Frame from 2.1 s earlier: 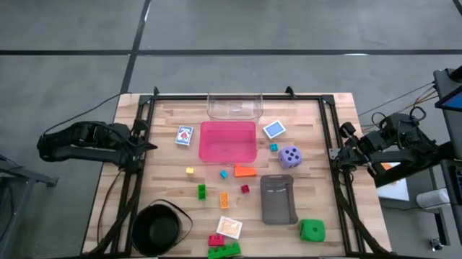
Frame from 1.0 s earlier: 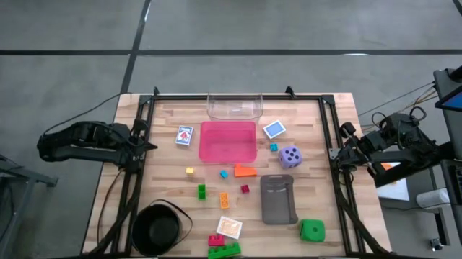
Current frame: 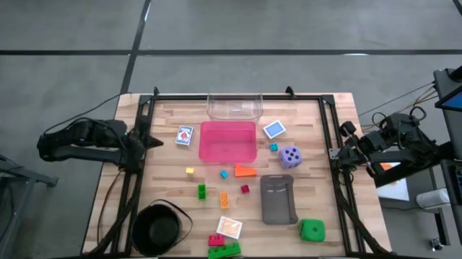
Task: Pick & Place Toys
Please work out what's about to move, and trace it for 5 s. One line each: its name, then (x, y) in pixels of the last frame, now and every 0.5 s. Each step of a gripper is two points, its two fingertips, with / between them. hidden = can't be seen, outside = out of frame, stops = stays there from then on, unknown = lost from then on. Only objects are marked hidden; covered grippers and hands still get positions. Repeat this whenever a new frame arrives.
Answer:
robot's left gripper: (164, 143)/(164, 143) (171, 140)/(171, 140) (171, 141)/(171, 141) (171, 141)/(171, 141) (171, 141)/(171, 141) (171, 140)/(171, 142) (171, 131)/(171, 141) (172, 131)/(174, 142) (183, 134)/(184, 144) (188, 133)/(190, 143) (192, 132)/(194, 142)
robot's right gripper: (338, 163)/(334, 158) (339, 162)/(335, 157) (333, 149)/(331, 144) (309, 130)/(310, 125) (298, 132)/(298, 127) (291, 133)/(292, 127) (281, 139)/(284, 123) (273, 141)/(275, 125) (266, 142)/(268, 125) (259, 144)/(261, 127) (272, 152)/(272, 136)

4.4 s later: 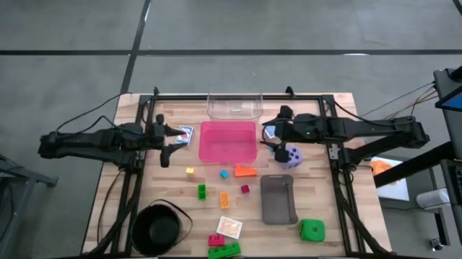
purple foam die: (289, 157) (289, 157) (289, 157) (289, 157) hidden (289, 157) (290, 156) (288, 154) (275, 149) (266, 140) (273, 126)
robot's right gripper: (260, 142)/(262, 126) (269, 151)/(269, 135) (283, 155)/(284, 140) (286, 166)/(286, 151) (288, 167)/(288, 152) (292, 166)/(293, 152) (292, 163)/(292, 157) (289, 163)/(290, 158) (288, 152)/(289, 148) (274, 145)/(275, 140) (270, 115)/(273, 111)

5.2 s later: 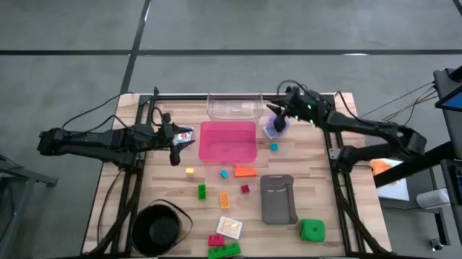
purple foam die: (277, 124) (294, 151) (297, 162) stops
robot's right gripper: (266, 105)/(268, 101) (258, 109)/(260, 105) (267, 128)/(269, 123) (278, 149)/(282, 134) (294, 165)/(297, 150) (301, 181)/(303, 166) (302, 186)/(304, 171) (299, 176)/(301, 162) (298, 174)/(299, 161) (299, 170)/(299, 166) (298, 166)/(299, 164)

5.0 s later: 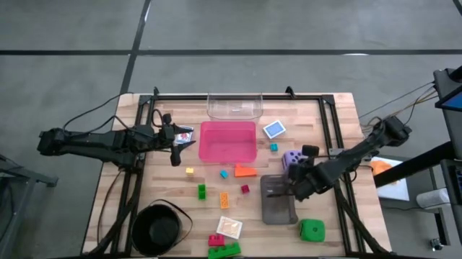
purple foam die: (294, 162) (282, 156) (270, 146) (260, 123) (249, 101) (241, 99) (242, 101) (244, 104) (247, 106) stops
robot's right gripper: (298, 166)/(299, 164) (292, 158)/(293, 157) (280, 151)/(281, 150) (270, 128)/(271, 127) (257, 103)/(258, 102) (248, 102)/(248, 101) (250, 103)/(250, 102) (248, 105)/(252, 100) (240, 103)/(244, 94) (246, 131)/(247, 119) (264, 164)/(264, 151)

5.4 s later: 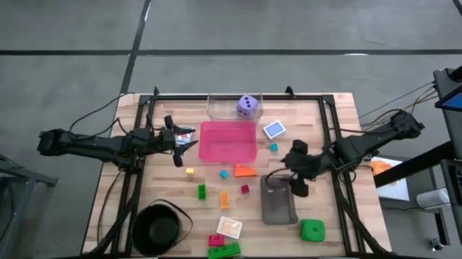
green foam die: (313, 230) (313, 230) (313, 230) (313, 230) (313, 226) (314, 221) (314, 218) (307, 210) (290, 184) (273, 161) (256, 162)
robot's right gripper: (280, 181)/(281, 163) (293, 215)/(295, 195) (305, 229)/(308, 209) (310, 244)/(313, 225) (312, 235)/(315, 216) (313, 228)/(314, 222) (318, 222)/(319, 218) (313, 217)/(314, 213) (296, 187)/(297, 182) (284, 172)/(285, 168) (262, 158)/(262, 156)

